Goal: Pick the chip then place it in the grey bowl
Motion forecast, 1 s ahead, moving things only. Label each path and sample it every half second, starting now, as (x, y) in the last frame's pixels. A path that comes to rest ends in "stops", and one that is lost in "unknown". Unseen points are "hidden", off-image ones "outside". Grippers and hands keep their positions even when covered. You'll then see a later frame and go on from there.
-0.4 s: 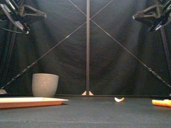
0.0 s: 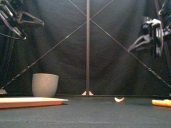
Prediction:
robot's right gripper: (135, 49) (135, 80) (126, 90)

